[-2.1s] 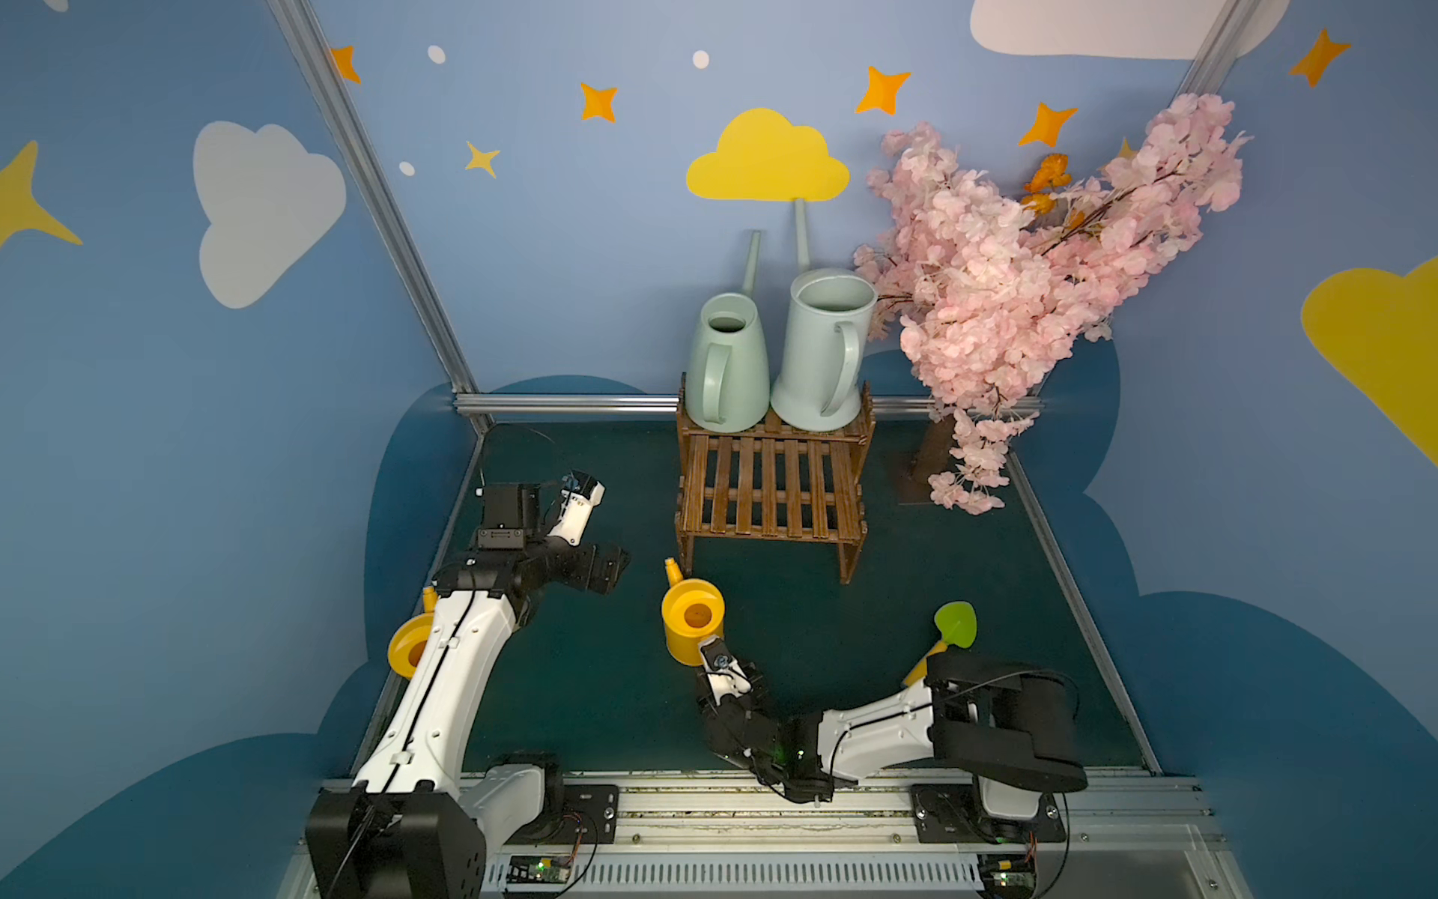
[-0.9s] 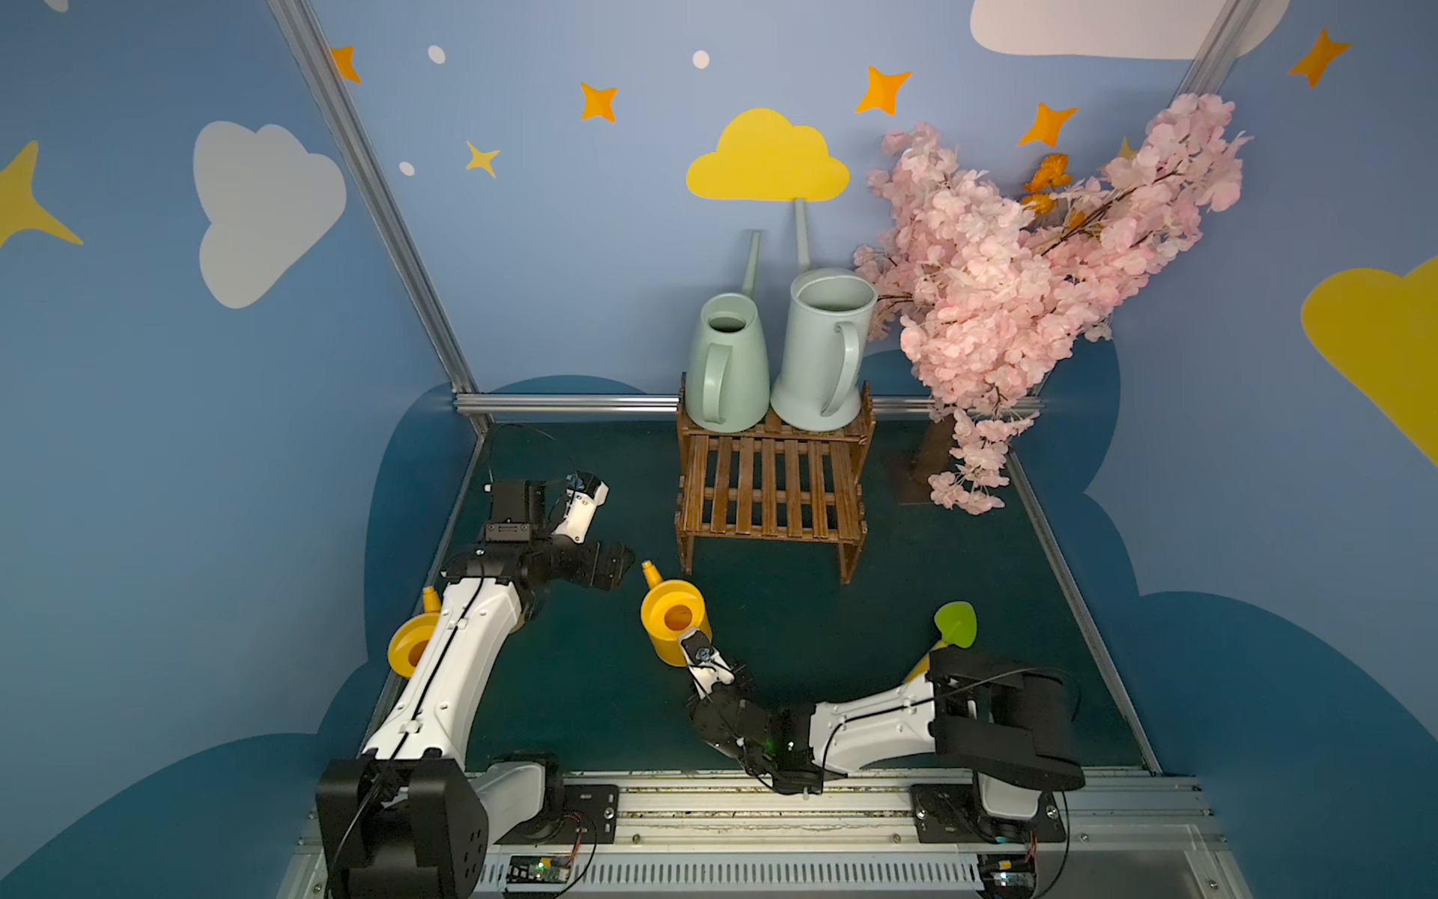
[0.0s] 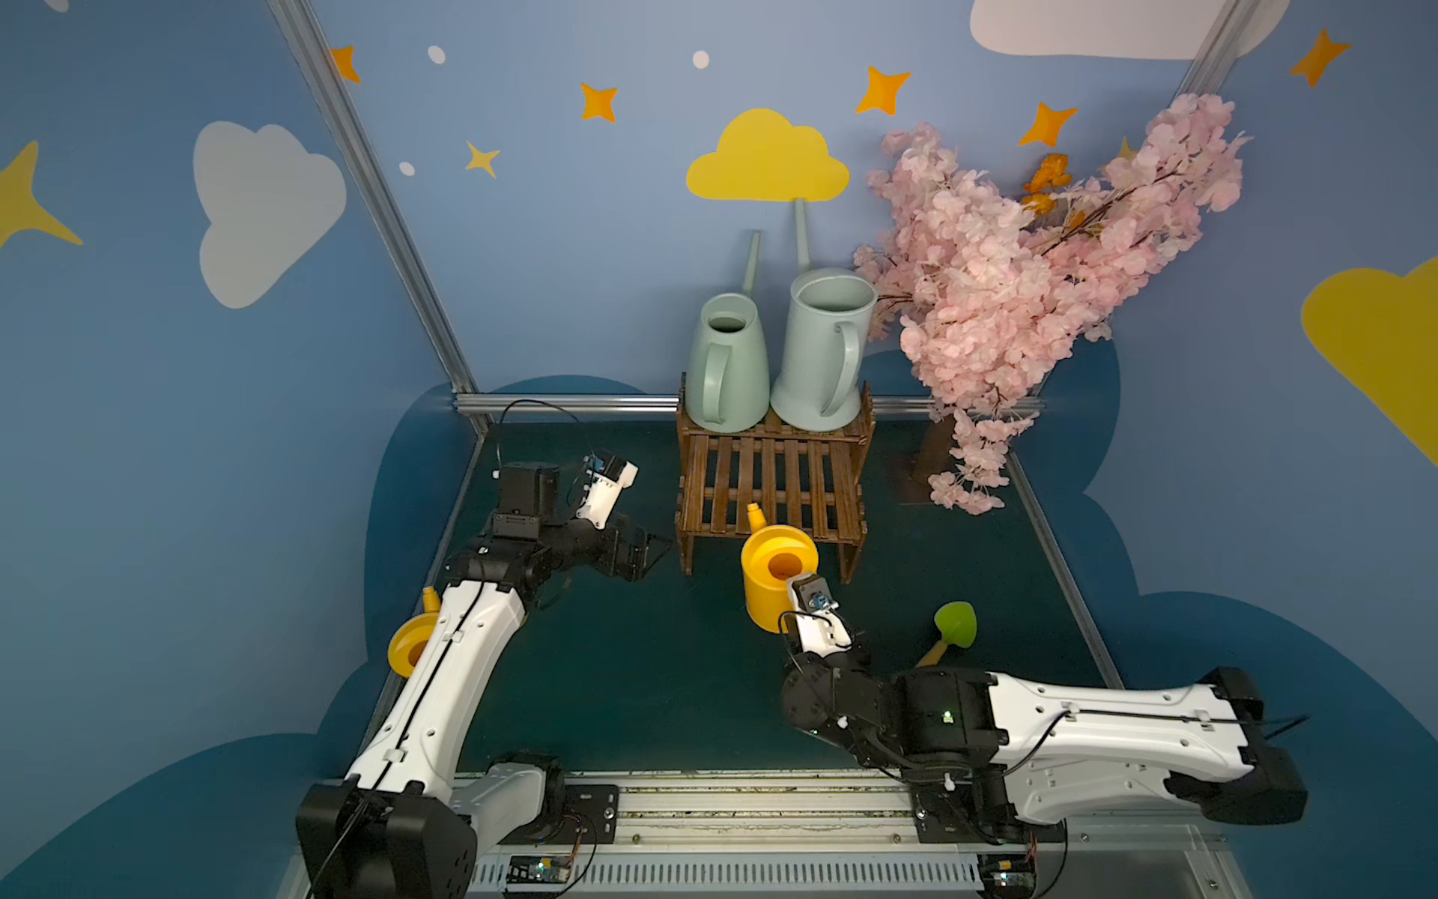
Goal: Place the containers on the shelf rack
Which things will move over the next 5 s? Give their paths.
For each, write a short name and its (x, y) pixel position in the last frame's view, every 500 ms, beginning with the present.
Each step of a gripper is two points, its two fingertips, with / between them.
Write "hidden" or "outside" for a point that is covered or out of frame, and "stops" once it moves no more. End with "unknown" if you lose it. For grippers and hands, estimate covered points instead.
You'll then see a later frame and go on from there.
small yellow watering can: (780, 573) (809, 533) (813, 512) (809, 506) (811, 496) stops
left gripper: (670, 542)/(658, 569) (699, 544)/(690, 571) (699, 544)/(690, 571) (699, 544)/(690, 571) (699, 544)/(690, 571) (699, 544)/(690, 571) (693, 557)/(678, 583) (645, 587)/(627, 613) (544, 634)/(524, 661) (481, 661)/(463, 688) (458, 663)/(447, 685)
right gripper: (793, 618)/(807, 614) (811, 575)/(825, 575) (808, 552)/(822, 552) (802, 542)/(816, 542) (804, 528)/(817, 528) (801, 518)/(815, 518) (795, 518)/(816, 518) (788, 540)/(822, 530) (807, 578)/(820, 548) (822, 598)/(827, 562) (827, 607)/(831, 566)

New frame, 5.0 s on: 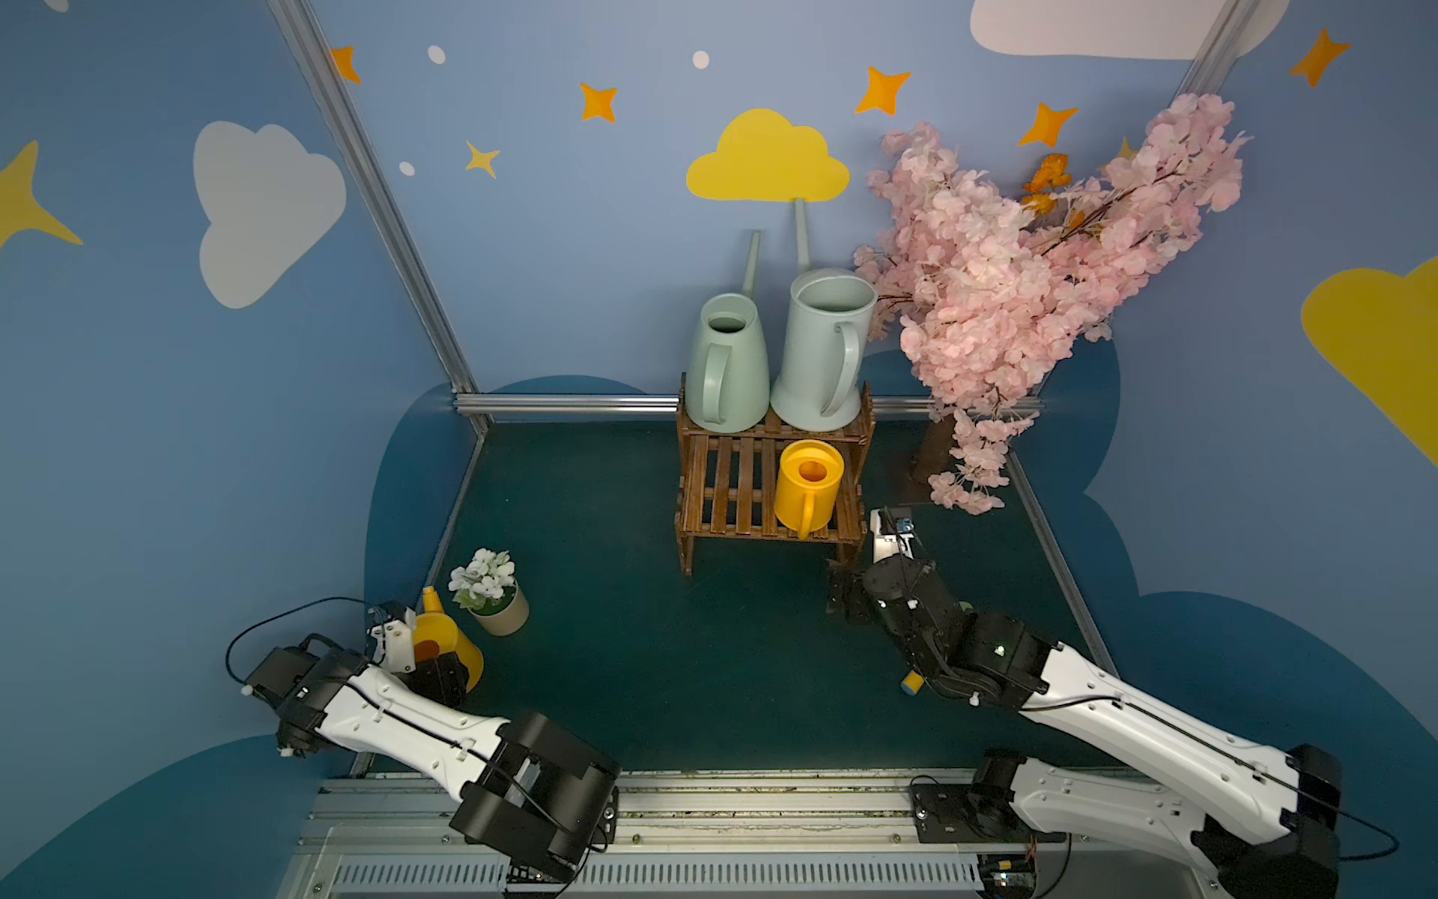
small yellow watering can: (443, 652) (445, 646) (443, 643) (419, 619) (475, 533) (614, 511) (682, 534) (702, 531) (709, 525) (719, 510) (724, 500)
left gripper: (458, 663)/(447, 685) (451, 667)/(440, 684) (442, 668)/(431, 683) (417, 648)/(406, 663) (463, 570)/(454, 585) (585, 538)/(589, 552) (647, 552)/(654, 566) (675, 555)/(684, 565) (689, 549)/(700, 556) (704, 532)/(715, 539) (712, 524)/(723, 529)
right gripper: (827, 607)/(831, 566) (827, 605)/(833, 566) (832, 606)/(843, 568) (844, 607)/(850, 569) (851, 609)/(855, 571) (854, 607)/(858, 569) (844, 599)/(847, 561) (815, 598)/(812, 556) stops

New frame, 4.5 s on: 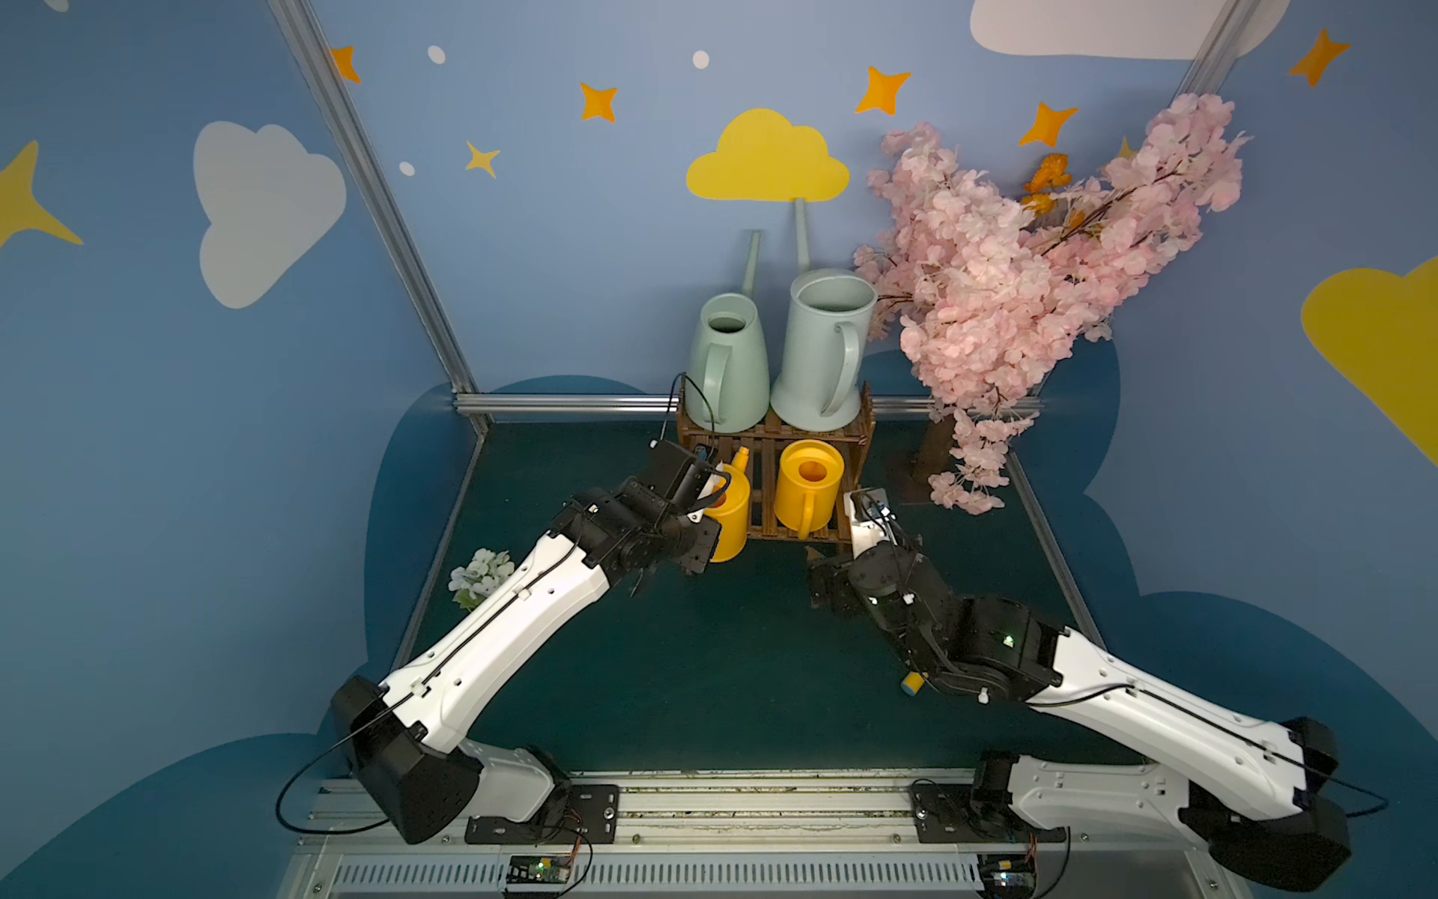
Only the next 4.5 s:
small yellow watering can: (719, 510) (723, 500) (729, 490) stops
left gripper: (703, 533)/(715, 539) (712, 524)/(723, 530) (721, 514)/(732, 518) (730, 504)/(741, 509) (733, 504)/(747, 509) (728, 511)/(755, 517) (690, 509)/(693, 539) (639, 551)/(633, 579) (642, 570)/(640, 593) (640, 560)/(636, 598)
right gripper: (811, 596)/(809, 553) (815, 597)/(813, 554) (821, 600)/(819, 556) (825, 602)/(824, 557) (828, 602)/(828, 559) (831, 602)/(831, 560) (869, 571)/(872, 533) (932, 570)/(939, 538) (929, 592)/(935, 560) (917, 585)/(922, 556)

